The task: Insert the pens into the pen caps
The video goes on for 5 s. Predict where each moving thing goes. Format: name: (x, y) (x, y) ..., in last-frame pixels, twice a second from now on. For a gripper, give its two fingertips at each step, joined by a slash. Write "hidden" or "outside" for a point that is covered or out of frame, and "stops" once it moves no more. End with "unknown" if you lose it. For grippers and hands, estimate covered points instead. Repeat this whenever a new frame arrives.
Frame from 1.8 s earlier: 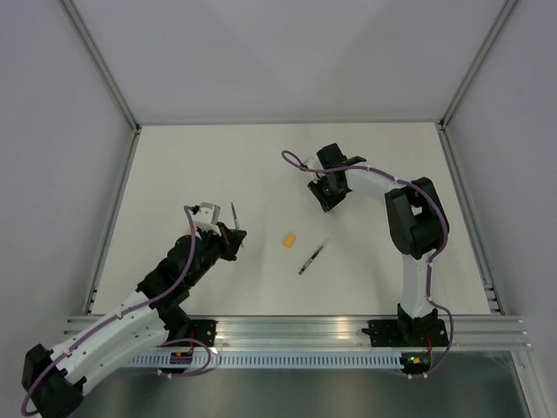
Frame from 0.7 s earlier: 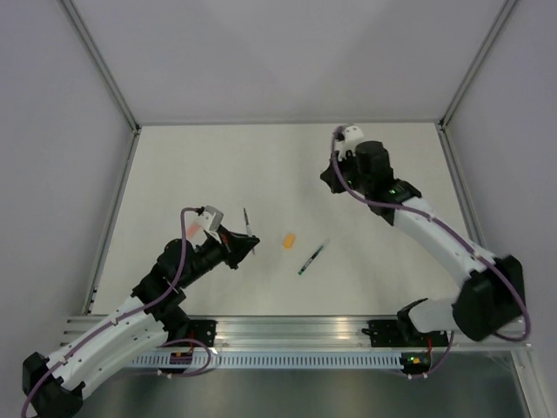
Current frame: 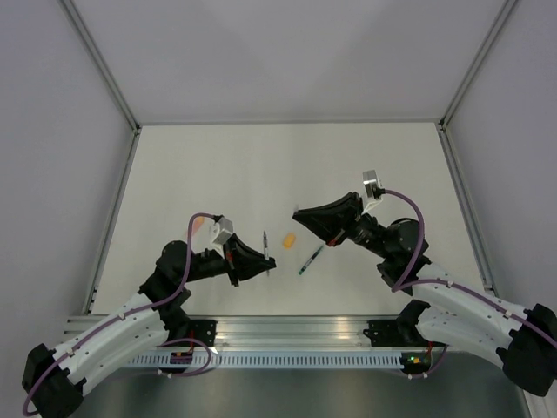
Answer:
clear pen cap: (296, 211) (279, 215) (267, 220) (265, 225) stops
robot's right gripper: (295, 212)/(295, 212) (273, 219)/(273, 219) (265, 223)/(265, 223) (265, 228)/(265, 228) stops

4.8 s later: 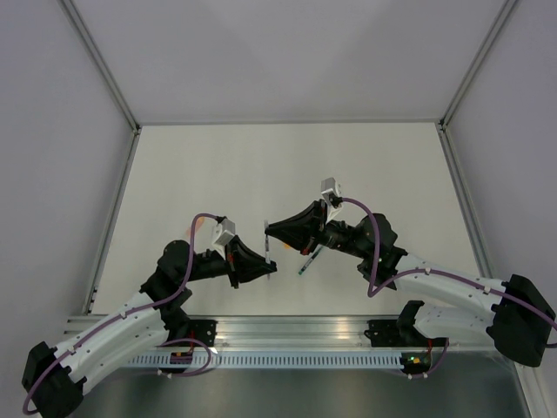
purple and white pen: (267, 256) (268, 255) (268, 254) (267, 254) (266, 254) (263, 256) (259, 259) (257, 261) (256, 253) stops
clear pen cap: (265, 227) (266, 227) (266, 227) (266, 228) (265, 228) (261, 231) (256, 237) (252, 240) (250, 234) (250, 233) hidden
robot's left gripper: (277, 266)/(277, 266) (277, 266)/(277, 266) (277, 263)/(277, 263) (276, 263)/(276, 263) (275, 263)/(275, 263) (272, 262)/(272, 262) (267, 265)/(267, 265) (266, 269)/(266, 269) (267, 260)/(267, 260) stops
robot's right gripper: (266, 228)/(266, 228) (267, 227)/(267, 227) (267, 227)/(267, 227) (266, 229)/(266, 229) (265, 229)/(265, 229) (259, 234)/(259, 234) (256, 239)/(256, 239) (252, 244)/(252, 244) (253, 243)/(258, 232) (248, 239)/(259, 215) (240, 230)/(247, 214)

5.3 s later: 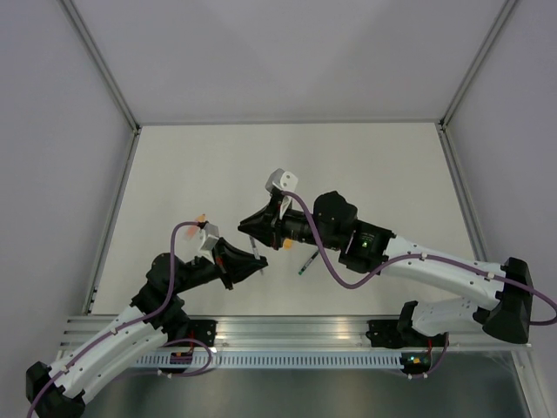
purple and white pen: (256, 253) (257, 256) (258, 252) (259, 250) (259, 251) (257, 229) (260, 234) (258, 244) (260, 246) (276, 248) (284, 248)
clear pen cap: hidden hidden hidden hidden hidden (254, 209) (260, 214) (258, 226) (259, 227) (274, 229) (282, 230)
robot's left gripper: (267, 260)/(267, 260) (266, 263)/(266, 263) (266, 257)/(266, 257) (265, 255)/(265, 255) (262, 257)/(262, 257) (264, 230)/(264, 230) (262, 246)/(262, 246) (261, 256)/(261, 256) (264, 254)/(264, 254) (263, 253)/(269, 253) (258, 251)/(266, 250)
robot's right gripper: (239, 225)/(241, 223) (244, 230)/(244, 230) (247, 226)/(247, 226) (251, 227)/(251, 227) (252, 230)/(252, 230) (271, 193)/(287, 187) (314, 240)/(329, 238) (313, 254)/(326, 252) (305, 252)/(313, 250) (308, 253)/(313, 251) (303, 253)/(313, 249)

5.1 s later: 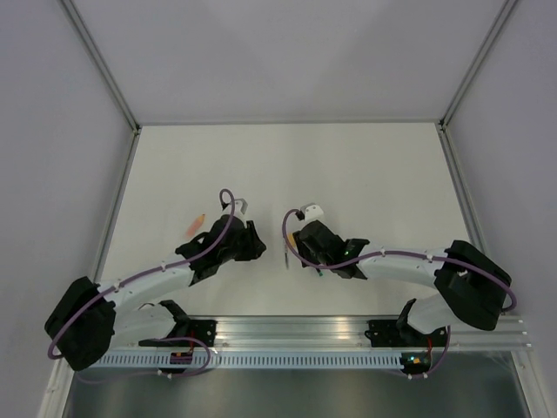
purple and white pen: (285, 248) (286, 248) (279, 248) (260, 249) (235, 251) (216, 253) (204, 254) (198, 254) (203, 254) (218, 254) (252, 254)
clear pen cap: (284, 230) hidden hidden (258, 231) (235, 232) hidden hidden hidden hidden hidden hidden
orange highlighter cap: (292, 239) hidden hidden hidden hidden (294, 209) (306, 213) (308, 212) (310, 212) (311, 212) hidden
robot's left gripper: (257, 247)/(265, 246) (244, 232)/(255, 232) (228, 230)/(241, 229) (227, 230)/(241, 229) (221, 235)/(235, 233) (215, 251)/(227, 250) (214, 244)/(223, 243) (193, 238)/(193, 238) (191, 246)/(191, 246) (215, 247)/(215, 247) (244, 244)/(244, 244)
robot's right gripper: (300, 253)/(312, 248) (282, 239)/(292, 235) (286, 241)/(295, 237) (287, 242)/(295, 239) (288, 241)/(294, 239) (294, 211)/(300, 209) (303, 216)/(309, 214) (306, 215)/(312, 213) (309, 214)/(315, 211) (308, 215)/(314, 213) (325, 230)/(332, 229)

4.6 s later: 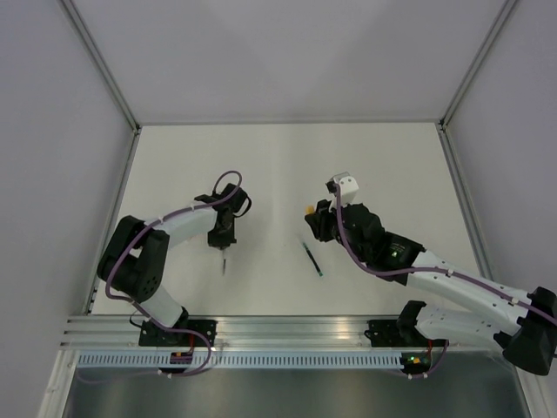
purple and white pen: (224, 254) (256, 254) (288, 253) (293, 253) stops
orange highlighter cap: (311, 212) hidden hidden (318, 257) (319, 257) (329, 252) (340, 248) hidden hidden hidden hidden
orange highlighter: hidden hidden hidden (195, 226) (195, 226) (195, 226) (195, 226) (224, 225) (255, 223) (267, 228) (272, 236)
robot's left gripper: (221, 248)/(221, 248) (246, 245)/(246, 245) (260, 235)/(260, 235) (212, 201)/(217, 202) (182, 216)/(197, 218) (184, 223)/(199, 225) (191, 228)/(204, 231) (202, 232)/(205, 232) (261, 222)/(264, 223) (271, 234)/(273, 235) (273, 239)/(275, 240)
robot's right gripper: (308, 216)/(314, 213) (329, 236)/(335, 236) (330, 259)/(335, 259) (313, 259)/(318, 259) (315, 259)/(320, 259) (335, 245)/(339, 244) (336, 250)/(341, 249) (334, 251)/(339, 251) (329, 239)/(335, 239) (331, 241)/(337, 242) (327, 234)/(344, 235)

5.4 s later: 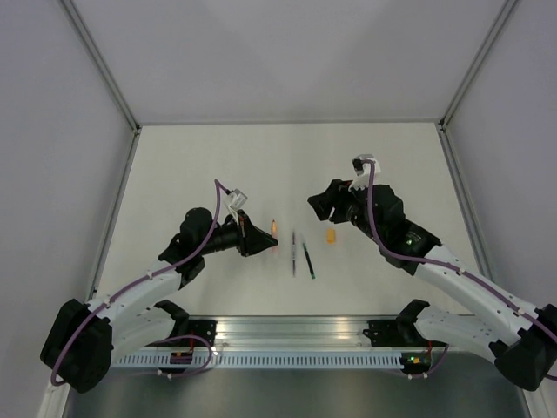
orange highlighter: (274, 237) (275, 237) (275, 237) (275, 236) (274, 236) (275, 240) (270, 244) stops
robot's left gripper: (275, 239)/(277, 241) (276, 239)/(277, 241) (276, 239)/(277, 241) (275, 240)/(277, 242) (271, 236)/(278, 253) (280, 249)/(277, 263) (280, 256)/(278, 265) (280, 262)/(279, 264) stops
robot's right gripper: (310, 198)/(325, 196) (277, 220)/(289, 215) (273, 227)/(285, 223) (271, 229)/(274, 228) (275, 220)/(275, 220) (273, 229)/(273, 229) (267, 235)/(267, 235) (260, 239)/(260, 239) (262, 238)/(271, 229) (266, 232)/(275, 224) (267, 233)/(278, 223)

